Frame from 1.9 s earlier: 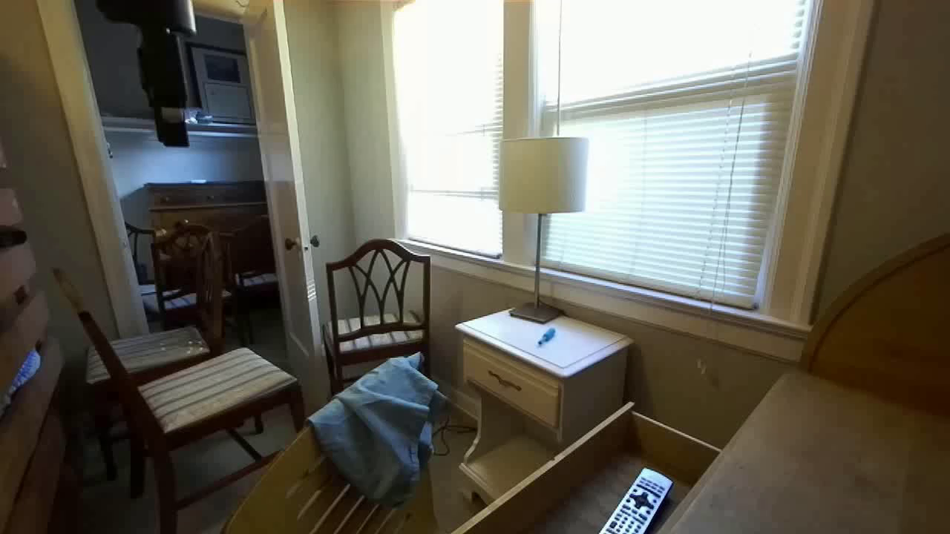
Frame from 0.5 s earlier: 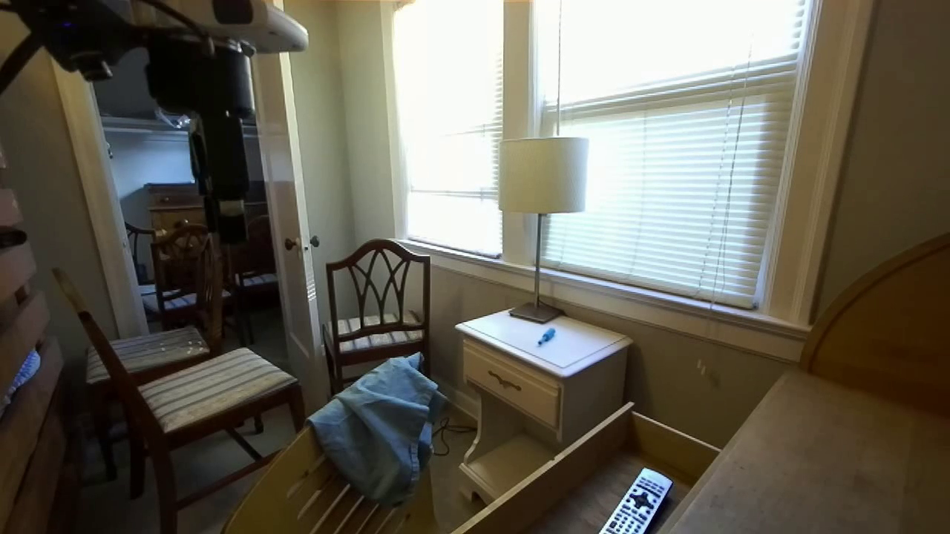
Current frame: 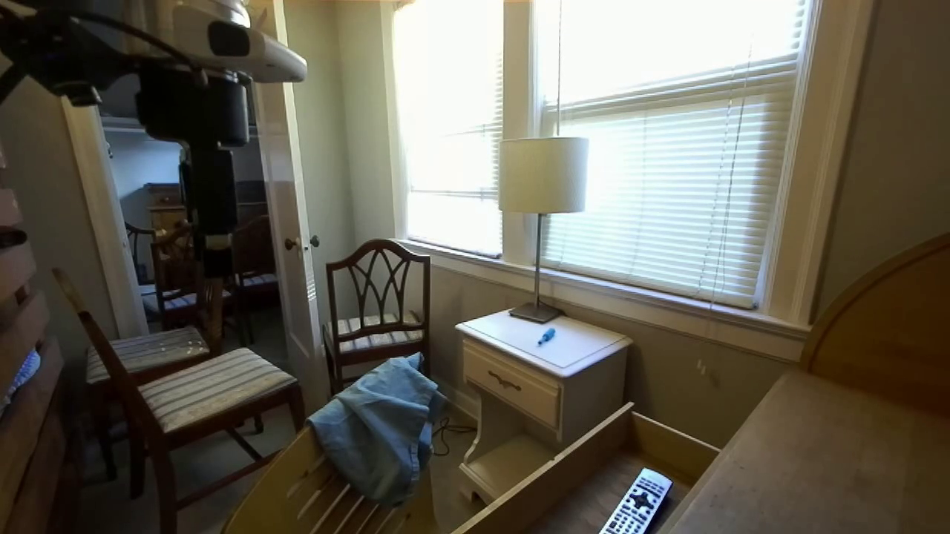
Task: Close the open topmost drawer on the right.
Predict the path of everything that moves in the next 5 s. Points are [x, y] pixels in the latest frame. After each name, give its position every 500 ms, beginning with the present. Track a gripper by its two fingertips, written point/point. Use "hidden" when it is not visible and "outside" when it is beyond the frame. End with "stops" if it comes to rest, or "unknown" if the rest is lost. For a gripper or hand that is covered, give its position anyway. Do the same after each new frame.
gripper: [223, 275]/[213, 260] [240, 326]/[230, 303] [248, 510]/[239, 456] outside outside outside outside outside outside outside outside

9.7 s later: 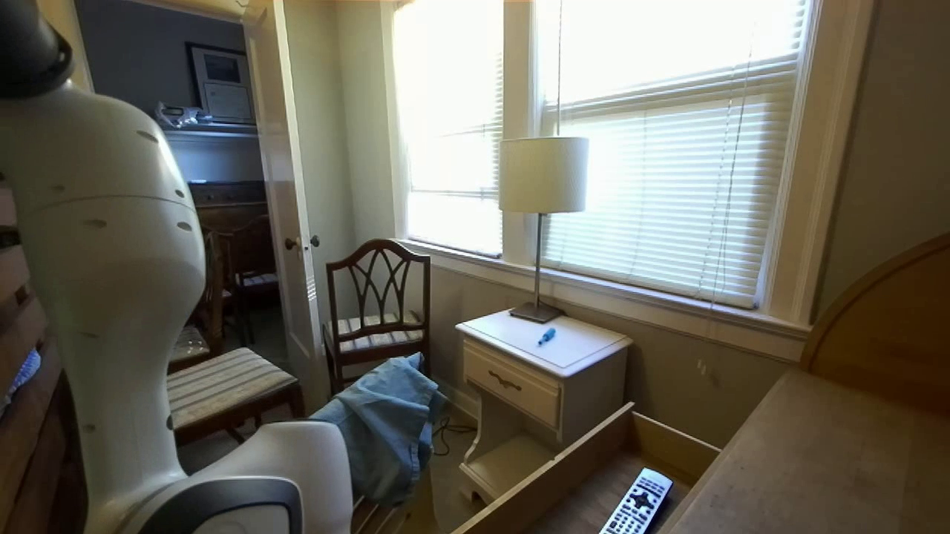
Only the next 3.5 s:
gripper: outside outside outside outside outside [347, 492]/[347, 492] [229, 450]/[228, 450] [188, 376]/[187, 376]

